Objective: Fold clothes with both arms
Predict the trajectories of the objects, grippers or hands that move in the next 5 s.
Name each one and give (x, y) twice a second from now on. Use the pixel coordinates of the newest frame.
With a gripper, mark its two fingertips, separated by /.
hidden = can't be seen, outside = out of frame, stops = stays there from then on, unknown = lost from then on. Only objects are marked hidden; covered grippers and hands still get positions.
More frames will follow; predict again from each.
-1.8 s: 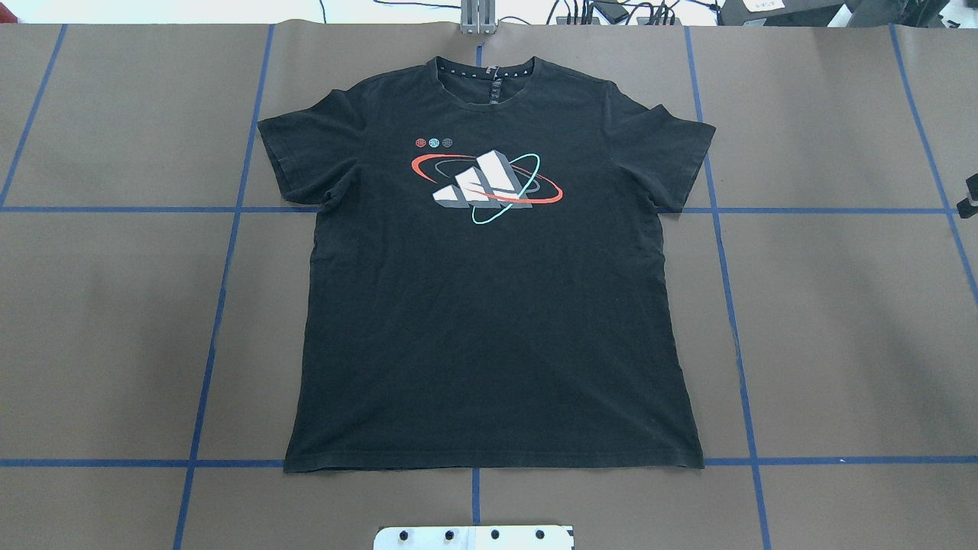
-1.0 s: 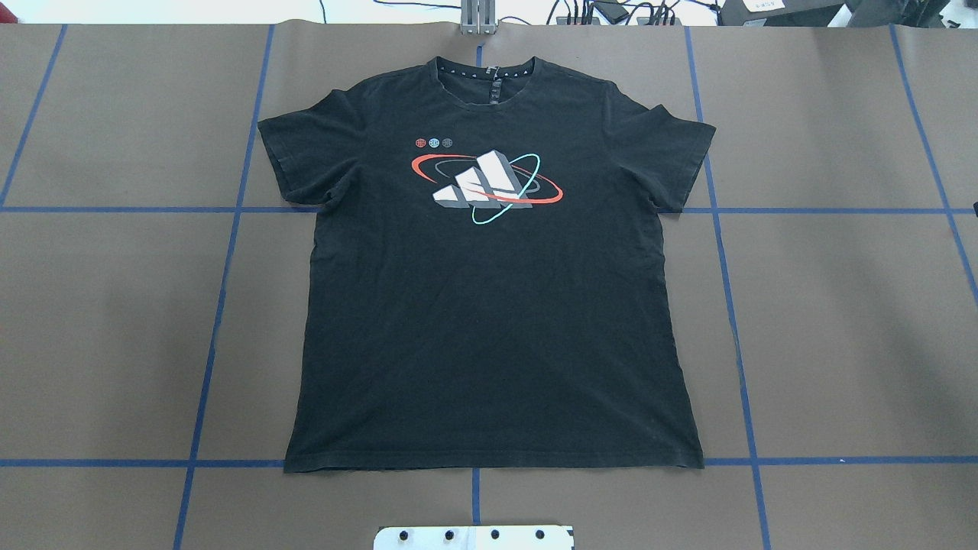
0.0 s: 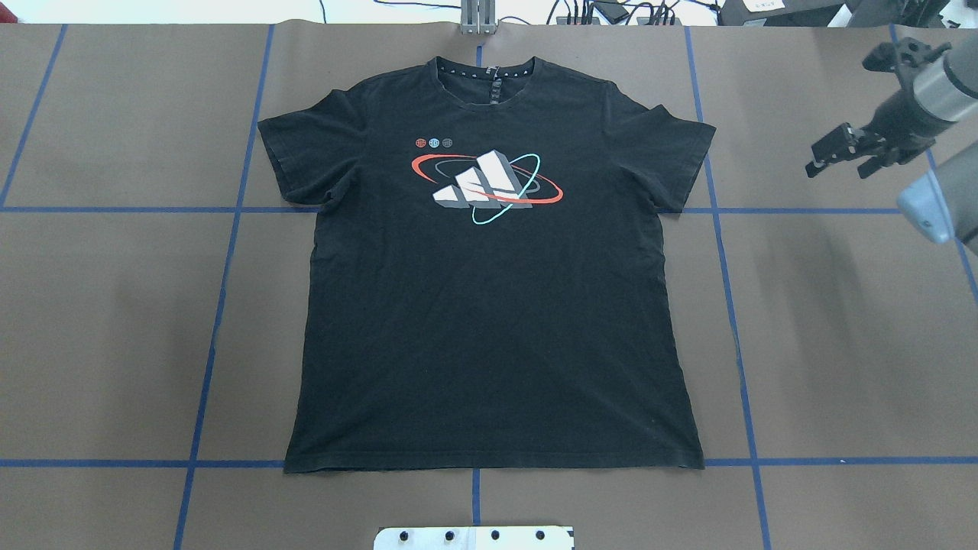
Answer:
robot's left gripper: outside outside outside outside outside outside/(8, 148) outside/(9, 148) outside/(10, 147) (39, 127)/(86, 139) (143, 122)/(184, 131) (212, 117)/(247, 129)
robot's right gripper: (810, 172)/(859, 172) (715, 108)/(761, 109) (687, 119)/(730, 116) (690, 127)/(725, 124) (709, 130)/(711, 130) (685, 102)/(685, 102) (604, 116)/(604, 116) (562, 129)/(563, 129) (536, 123)/(560, 131) (586, 162)/(634, 179) (628, 188)/(676, 205)

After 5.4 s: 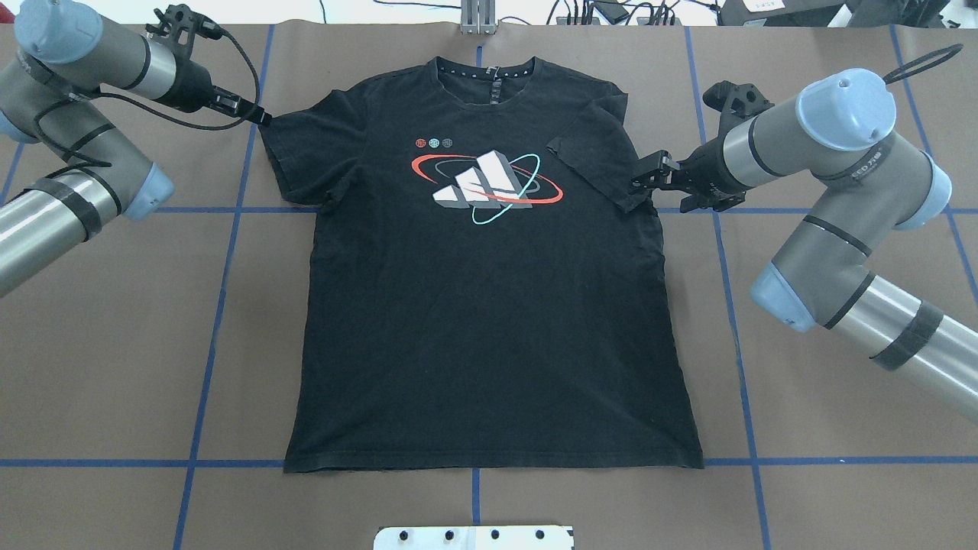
robot's left gripper: (238, 111)/(269, 123) (256, 120)/(283, 131) (265, 126)/(281, 132) (292, 109)/(293, 109) (358, 109)/(359, 109) (387, 112)/(388, 112) (375, 104)/(402, 102) (341, 132)/(386, 128) (336, 137)/(381, 129) (341, 133)/(386, 122) (341, 132)/(386, 121)
robot's right gripper: (632, 190)/(680, 206) (630, 192)/(678, 208) (629, 192)/(677, 208) (627, 192)/(675, 208) (628, 194)/(676, 209) (627, 194)/(675, 209) (618, 193)/(666, 210) (626, 260)/(675, 281) (659, 367)/(710, 394) (670, 428)/(721, 453) (671, 445)/(713, 466)

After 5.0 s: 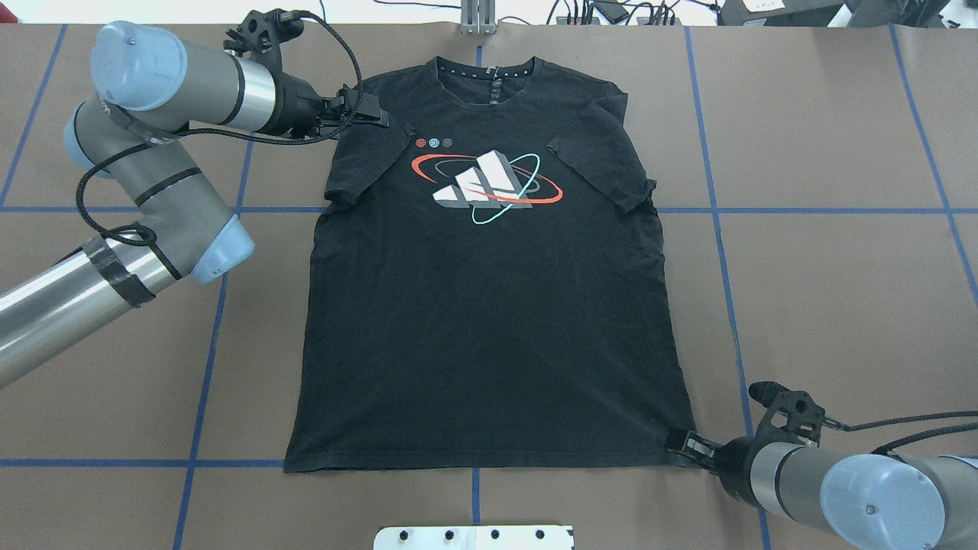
robot's left gripper: (341, 132)/(386, 122) (341, 132)/(386, 121) (341, 133)/(386, 122) (341, 132)/(387, 122) (330, 144)/(375, 129) (282, 210)/(325, 190) (268, 312)/(310, 286) (290, 405)/(335, 376) (288, 458)/(334, 433) (274, 475)/(319, 452) (270, 482)/(314, 460)
robot's right gripper: (670, 444)/(713, 466) (675, 451)/(712, 471) (683, 458)/(709, 472) (697, 465)/(699, 466) (706, 470)/(708, 471) (708, 480)/(710, 480) stops

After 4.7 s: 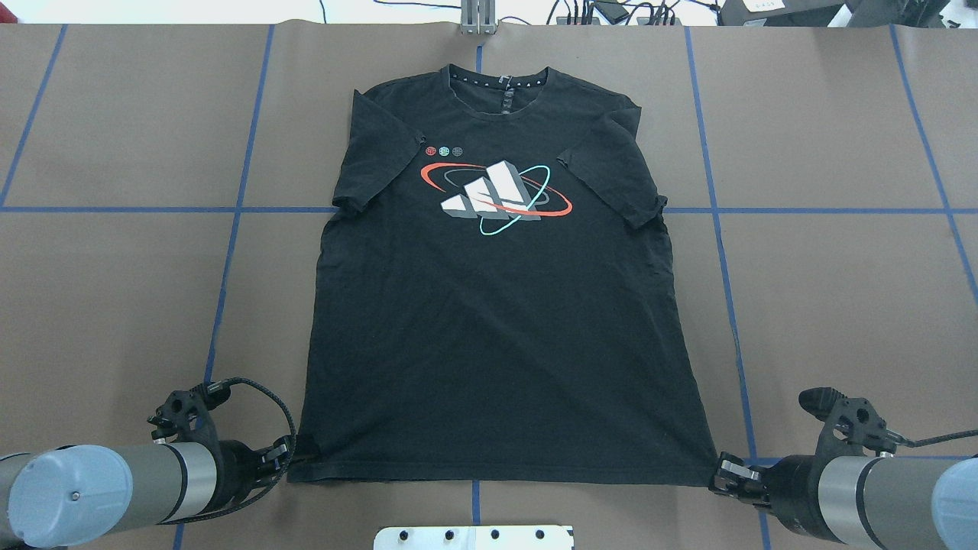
black printed t-shirt: (501, 287) (501, 287) (501, 287) (501, 287) (502, 292) (508, 307) (516, 318) (516, 276) (513, 235) (505, 209) (502, 206)
robot's left gripper: (270, 479)/(315, 456) (272, 483)/(314, 462) (280, 484)/(316, 466) (292, 479)/(309, 471) (303, 471)/(304, 470) (284, 485)/(285, 485) (300, 436)/(301, 435) (328, 282)/(329, 281) (324, 162)/(325, 161) (312, 119)/(313, 118) (330, 106)/(331, 105)
robot's right gripper: (714, 483)/(715, 484) (713, 483)/(715, 484) (714, 484)/(716, 484) (714, 484)/(716, 485) (713, 484)/(715, 485) (744, 507)/(745, 509) (773, 456)/(775, 458) (736, 307)/(738, 309) (714, 172)/(716, 173) (701, 114)/(703, 114) (690, 117)/(691, 118)

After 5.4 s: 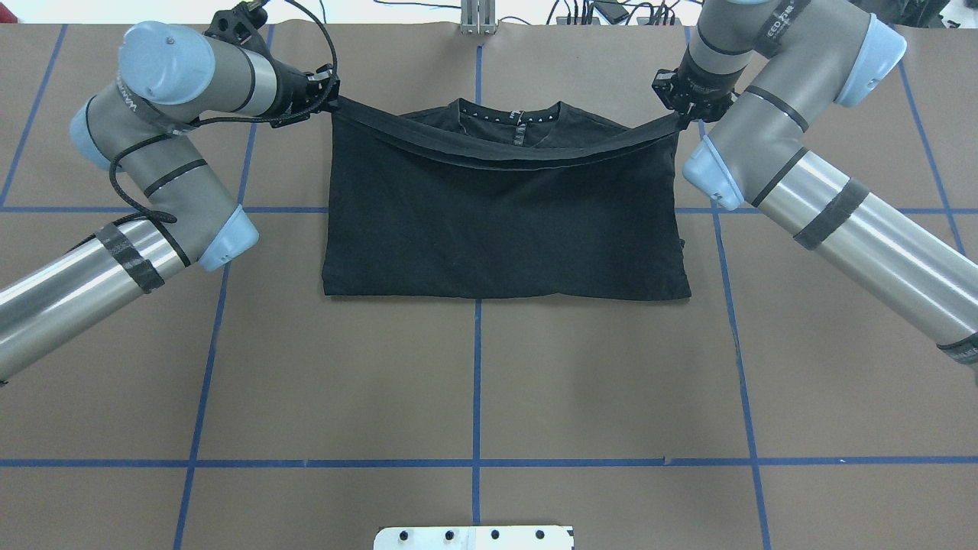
black printed t-shirt: (503, 205) (503, 206) (504, 207) (504, 208) (504, 208) (504, 208) (504, 208) (517, 217) (535, 252) (551, 320) (556, 347)
robot's left gripper: (333, 106)/(335, 105) (318, 112)/(336, 100) (314, 114)/(341, 96) (313, 114)/(340, 96) (315, 113)/(343, 95) (315, 113)/(342, 95) (313, 115)/(341, 97) (313, 117)/(341, 99) (318, 114)/(346, 95) (321, 116)/(349, 96) (305, 150)/(334, 128)
robot's right gripper: (682, 125)/(684, 125) (660, 115)/(681, 124) (648, 124)/(694, 153) (659, 211)/(699, 246) (668, 264)/(707, 295) (667, 290)/(693, 312) (666, 296)/(669, 299) (678, 300)/(678, 300) (690, 373)/(690, 373) (641, 532)/(643, 533) (618, 537)/outside

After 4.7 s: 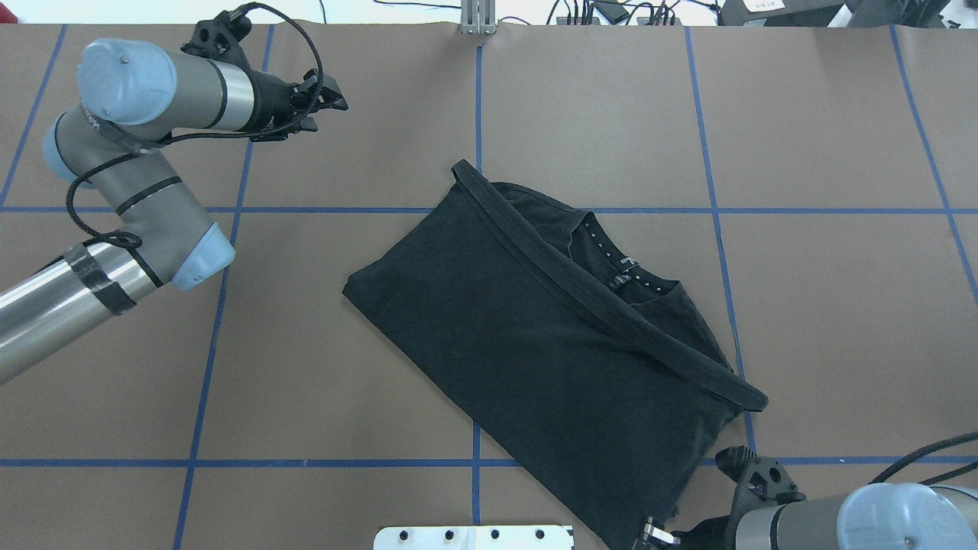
black printed t-shirt: (556, 347) (556, 347) (556, 347) (556, 347) (556, 347) (556, 347) (556, 347) (518, 329) (482, 286) (459, 253) (455, 246)
robot's left gripper: (315, 126)/(342, 106) (308, 178)/(338, 156) (338, 279)/(373, 259) (341, 301)/(376, 284) (342, 303)/(374, 287) (345, 300)/(367, 290) (355, 284)/(355, 284) (333, 236)/(333, 236) (331, 135)/(331, 135) (350, 82)/(350, 82) (346, 68)/(369, 65)
robot's right gripper: outside (618, 491)/(669, 533) (631, 411)/(680, 460) (634, 398)/(680, 446) (636, 394)/(683, 441) (637, 393)/(683, 441) (636, 393)/(683, 441) (635, 393)/(682, 440) (638, 383)/(683, 431) (636, 371)/(681, 420) (602, 344)/(644, 391)

